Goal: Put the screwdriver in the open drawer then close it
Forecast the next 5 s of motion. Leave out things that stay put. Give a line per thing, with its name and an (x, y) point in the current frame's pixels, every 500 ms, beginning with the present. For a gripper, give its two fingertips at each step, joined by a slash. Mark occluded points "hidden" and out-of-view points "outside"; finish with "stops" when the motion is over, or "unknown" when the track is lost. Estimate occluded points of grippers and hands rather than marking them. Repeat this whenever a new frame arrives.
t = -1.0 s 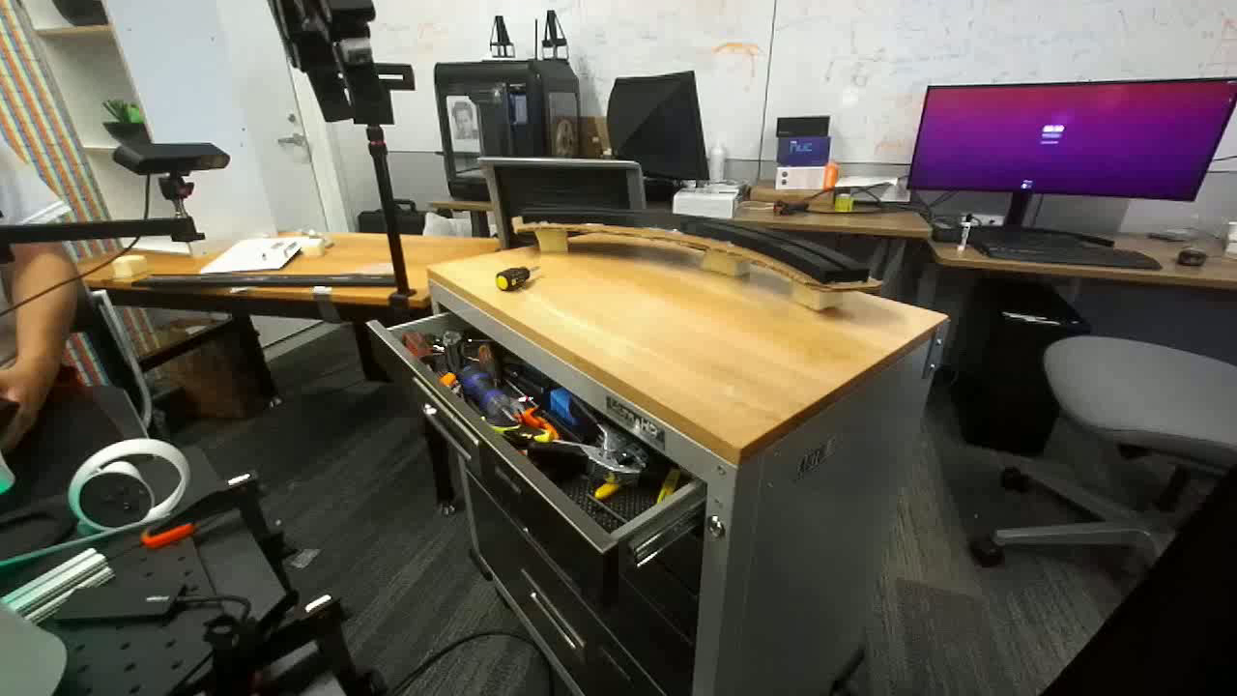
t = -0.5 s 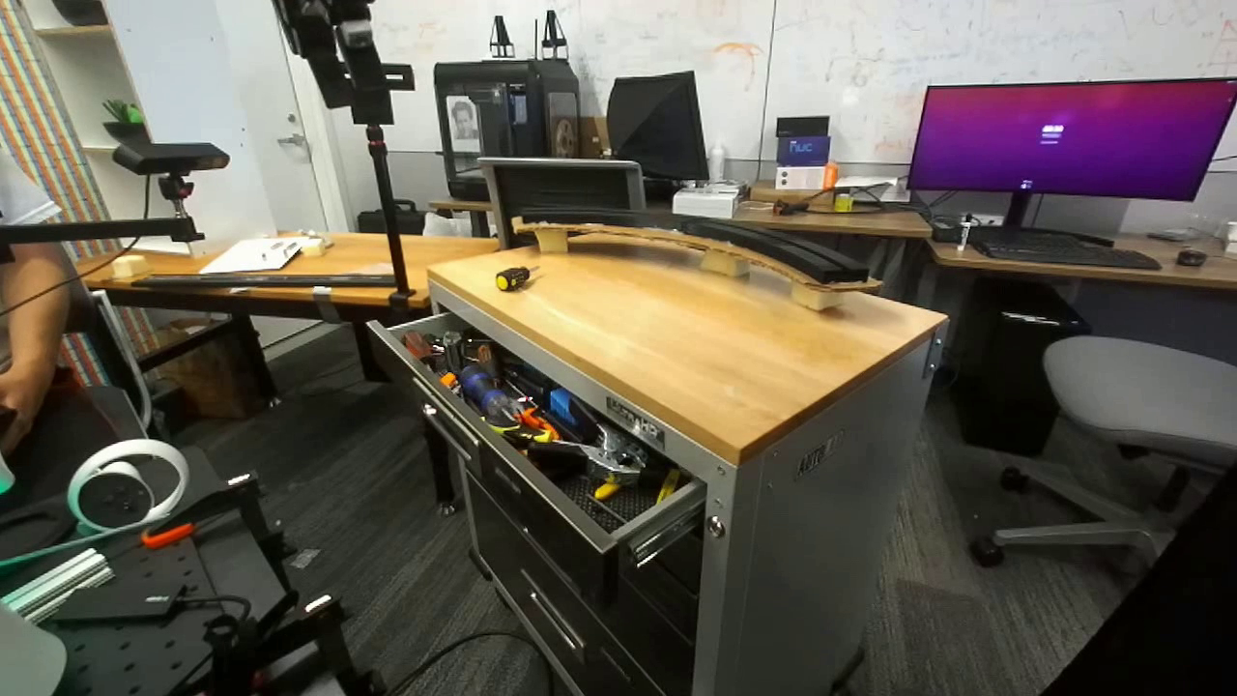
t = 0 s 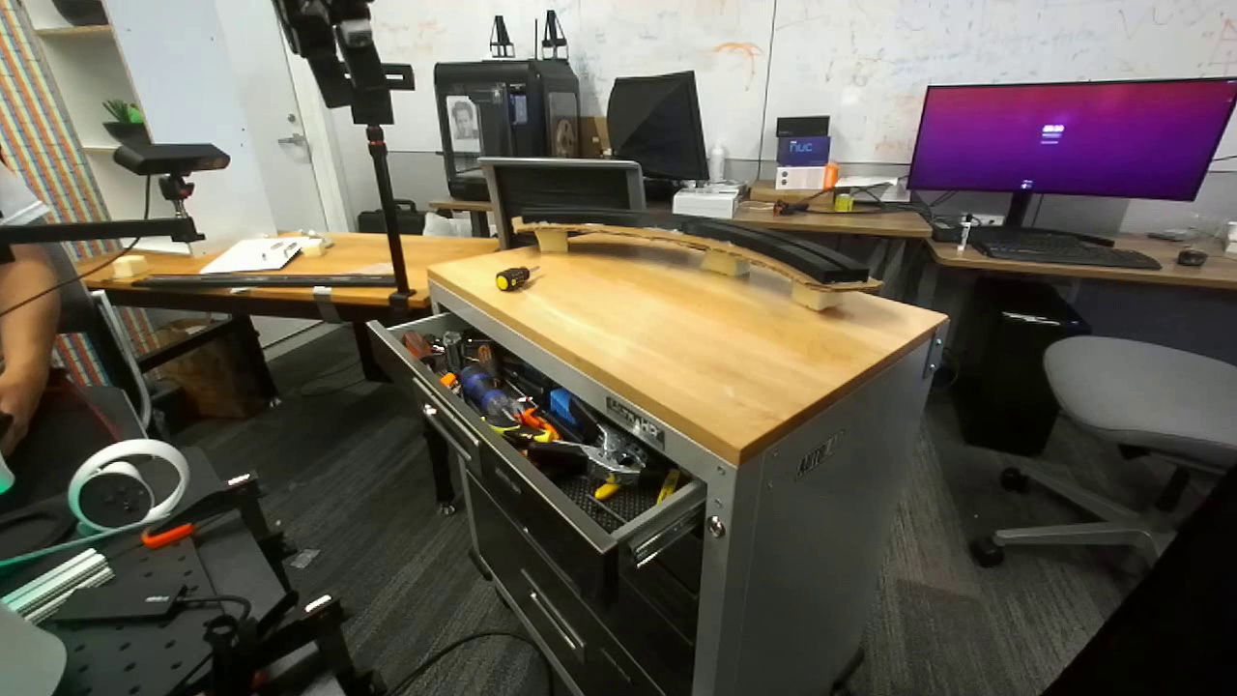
black and yellow stubby screwdriver: (514, 278) (514, 278) (514, 278) (514, 278) (514, 278) (514, 278) (514, 278) (514, 278) (515, 278) (497, 283) (464, 301)
gripper: (374, 87)/(345, 107) (383, 158)/(354, 164) (392, 248)/(372, 231) (413, 299)/(397, 273) (419, 303)/(403, 276) (439, 287)/(415, 266) (495, 257)/(465, 248) (527, 257)/(497, 254) (535, 276)/(514, 275) (525, 284)/(515, 282) (466, 302)/(456, 300)

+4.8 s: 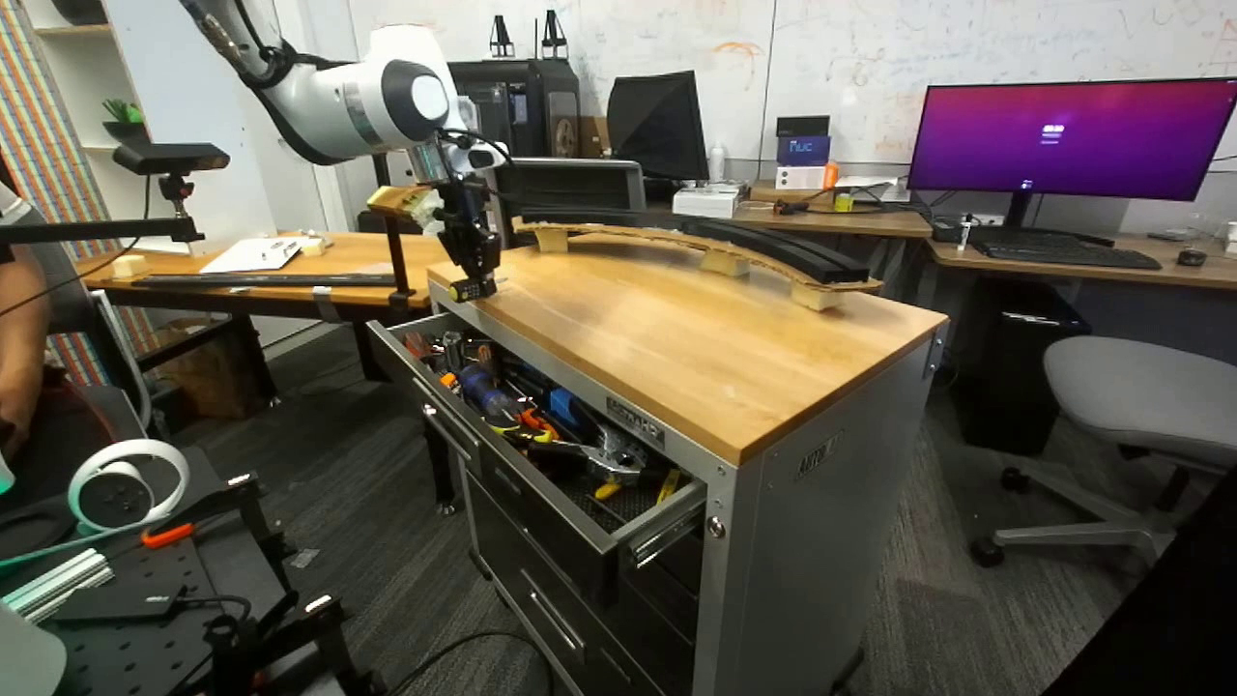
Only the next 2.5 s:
black and yellow stubby screwdriver: (474, 290) (450, 317) (427, 343) hidden hidden hidden
black metal tool drawer: (530, 429) (530, 429) (530, 429) (540, 424) (559, 416) (577, 408)
gripper: (493, 293)/(483, 291) (442, 306)/(432, 304) (436, 310)/(408, 305) (390, 378)/(375, 374) (404, 376)/(402, 373) (453, 357)/(452, 356)

